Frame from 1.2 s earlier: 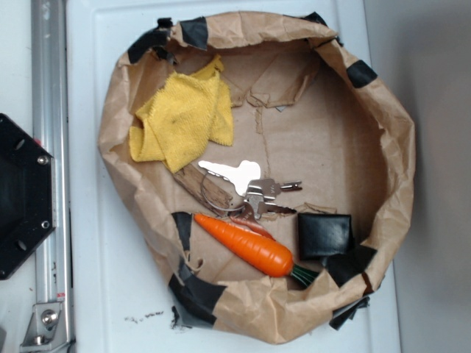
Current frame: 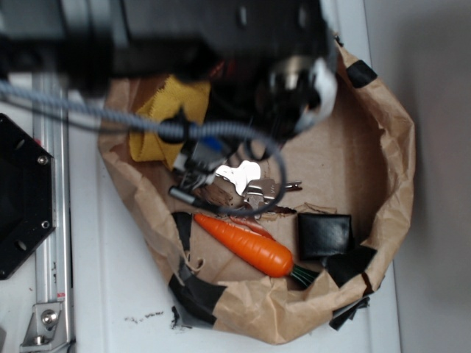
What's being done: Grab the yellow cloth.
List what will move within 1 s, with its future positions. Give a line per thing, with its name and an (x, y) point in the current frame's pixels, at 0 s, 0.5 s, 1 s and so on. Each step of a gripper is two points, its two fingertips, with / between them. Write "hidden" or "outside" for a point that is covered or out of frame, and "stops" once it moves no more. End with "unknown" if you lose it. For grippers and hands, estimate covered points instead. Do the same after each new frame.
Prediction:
yellow cloth: (183, 118) (184, 111) (184, 103)
black robot gripper: (199, 143)/(237, 99) (189, 145)/(222, 104) (182, 116)/(204, 89)

